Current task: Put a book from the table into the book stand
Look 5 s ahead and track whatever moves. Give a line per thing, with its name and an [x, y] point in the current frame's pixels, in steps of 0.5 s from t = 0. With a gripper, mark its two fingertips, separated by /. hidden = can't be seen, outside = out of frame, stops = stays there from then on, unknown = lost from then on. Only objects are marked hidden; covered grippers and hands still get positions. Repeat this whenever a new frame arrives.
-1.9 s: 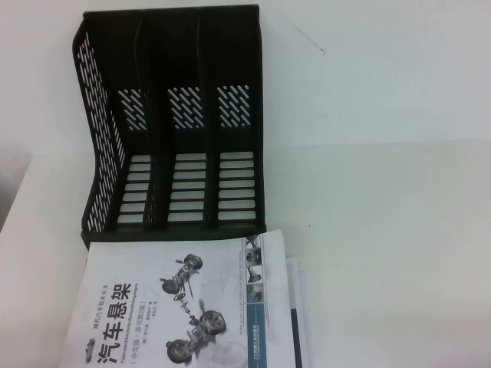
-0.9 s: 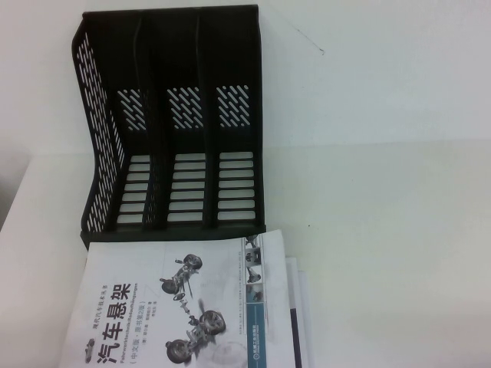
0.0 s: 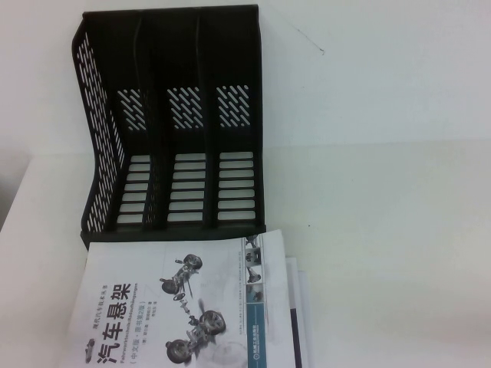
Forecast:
white car suspension book: [181, 306] [181, 306] [181, 306] [181, 306] [181, 306] [181, 306] [181, 306] [180, 306] [171, 306] [152, 306] [138, 307]
robot's left gripper: outside outside outside outside outside outside [19, 312]/[19, 312] [53, 316]/[53, 316] [56, 302]/[56, 302] [48, 269]/[48, 269] [31, 235]/[31, 235]
robot's right gripper: outside outside outside outside outside [397, 274]/[398, 274] [302, 306]/[302, 306] [297, 307]/[297, 307] [284, 316]/[284, 316] [267, 309]/[267, 309] [245, 309]/[245, 309]

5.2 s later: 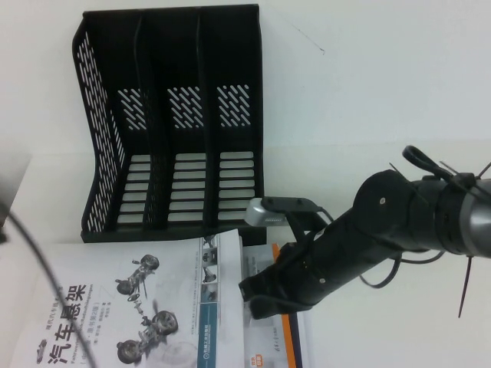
white car suspension book: [134, 307] [134, 307] [134, 307] [134, 307] [134, 307] [131, 307] [125, 306] [120, 304] [56, 230] [13, 118] [38, 49]
robot's left gripper: outside [2, 261]/[2, 261] [25, 245]/[25, 245] [23, 270]/[35, 246] [36, 290]/[49, 262] [53, 313]/[63, 290] [56, 315]/[62, 303] [37, 287]/[40, 279] outside outside outside
robot's right gripper: [259, 311]/[260, 311] [250, 275]/[251, 275] [224, 283]/[225, 283] [224, 288]/[224, 288] [222, 295]/[222, 295] [222, 295]/[222, 295] [219, 294]/[220, 294] [227, 294]/[227, 294] [256, 261]/[257, 261] [293, 257]/[293, 257] [296, 333]/[297, 333]

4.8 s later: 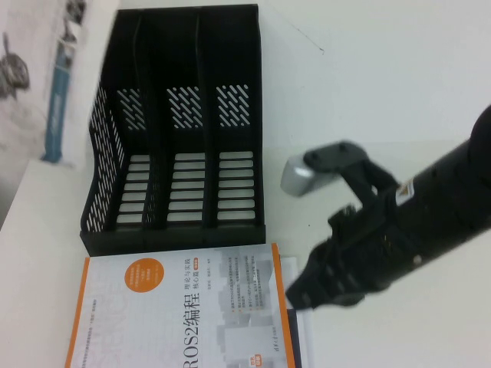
white car suspension book: [7, 47] [84, 53] [147, 61] [171, 65] [160, 56] [167, 63] [191, 101] [203, 114] [211, 121] [216, 125] [216, 125]
robot's left gripper: outside outside outside outside outside outside outside [180, 23]/[190, 18] outside outside [44, 19]/[45, 19]
robot's right gripper: [294, 299]/[294, 299] [367, 319]/[367, 318] outside outside outside outside outside outside outside outside outside

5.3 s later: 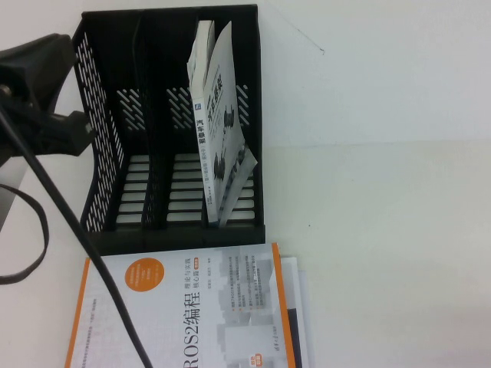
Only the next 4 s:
robot's left gripper: [49, 19]/[49, 19] [70, 60]/[70, 60] outside outside outside outside outside stops

